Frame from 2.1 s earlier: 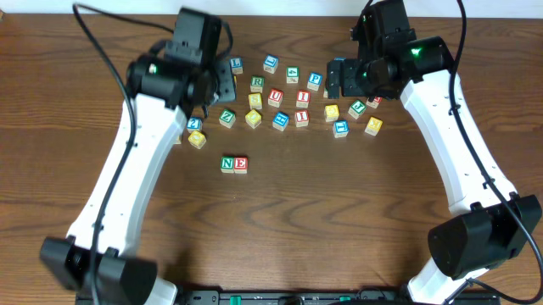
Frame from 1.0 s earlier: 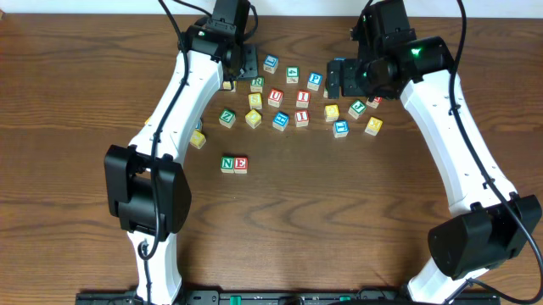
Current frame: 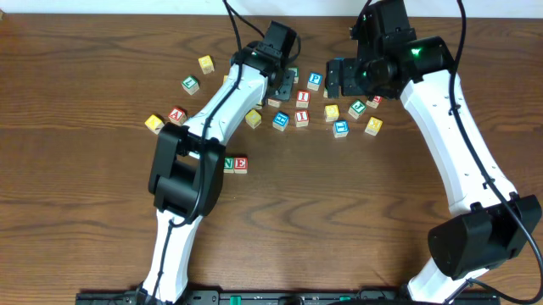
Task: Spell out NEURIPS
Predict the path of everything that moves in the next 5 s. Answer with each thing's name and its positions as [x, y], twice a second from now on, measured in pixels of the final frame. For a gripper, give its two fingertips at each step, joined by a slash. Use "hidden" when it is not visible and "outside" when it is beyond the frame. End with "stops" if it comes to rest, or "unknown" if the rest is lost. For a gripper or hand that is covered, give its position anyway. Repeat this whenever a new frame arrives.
red U block: [275, 97] [275, 97] hidden hidden hidden hidden [252, 124] [260, 149] [263, 168] stops
robot's left gripper: [264, 84]/[283, 89] [263, 89]/[282, 94] [266, 93]/[280, 97] [270, 92]/[283, 96] [272, 93]/[281, 96] [257, 80]/[268, 83] [244, 110]/[255, 111] [259, 148]/[270, 149] [256, 167]/[266, 168] [260, 161]/[270, 162] [257, 162]/[272, 163]

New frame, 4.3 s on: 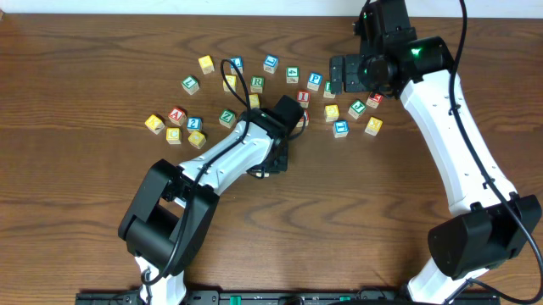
robot's left gripper: [258, 164]/[269, 165] [260, 162]/[270, 163] [257, 162]/[272, 163] [260, 154]/[274, 156] [277, 162]/[288, 165] [273, 169]/[283, 172] [269, 168]/[280, 170] [265, 165]/[276, 166] stops

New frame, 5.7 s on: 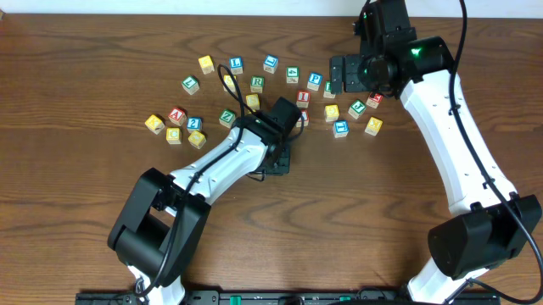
robot's left gripper: [264, 165]/[275, 166] [262, 164]/[273, 165] [262, 164]/[273, 165] [259, 162]/[269, 163] [256, 165]/[267, 165] [256, 154]/[268, 155] [254, 144]/[267, 145] [252, 138]/[268, 140] [254, 130]/[270, 132] [247, 128]/[263, 130] [244, 124]/[261, 126]

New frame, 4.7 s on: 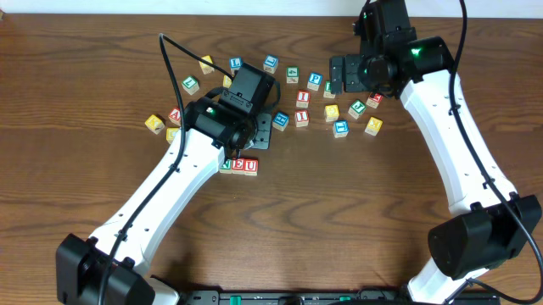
robot's left gripper: [243, 126]/[259, 129] [245, 121]/[262, 123] [233, 114]/[250, 114] [174, 106]/[191, 103] [148, 110]/[165, 106] [146, 112]/[164, 108] stops
robot's right gripper: [332, 78]/[376, 76] [332, 78]/[376, 76] [331, 71]/[375, 69] [319, 59]/[359, 57] [291, 48]/[328, 46] [248, 63]/[280, 62] [236, 75]/[267, 73] [239, 74]/[266, 74] [245, 80]/[265, 81] [251, 79]/[263, 80] [255, 81]/[263, 81]

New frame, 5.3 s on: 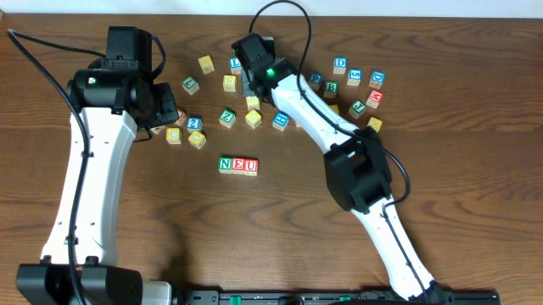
green R block: hidden hidden [305, 129] [286, 162] [284, 168] [284, 168] [285, 168] [288, 167] [287, 169] [295, 173] [302, 177]
robot's right gripper: [259, 78]/[266, 77] [299, 72]/[308, 71] [297, 129]/[305, 128] [280, 160]/[287, 159] [277, 164]/[289, 163] [278, 164]/[288, 164] [274, 164]/[292, 163] [273, 164]/[291, 162] [274, 164]/[290, 162] [268, 163]/[295, 159] [283, 161]/[307, 154]

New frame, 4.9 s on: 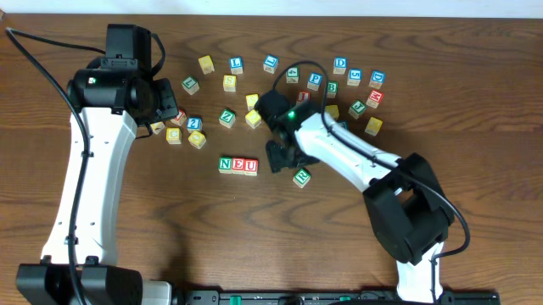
green R block: [302, 177] [302, 177] [302, 177] [302, 177] hidden hidden [288, 166] [288, 166] [286, 166] [281, 166] [277, 167]
robot's right gripper: [279, 164]/[303, 159] [292, 171]/[310, 161] [303, 170]/[305, 169] [314, 182]/[314, 182] [303, 187]/[303, 187] [288, 179]/[288, 179] [305, 156]/[305, 156] [300, 162]/[300, 162] [293, 164]/[293, 164] [288, 163]/[288, 163] [286, 166]/[286, 166]

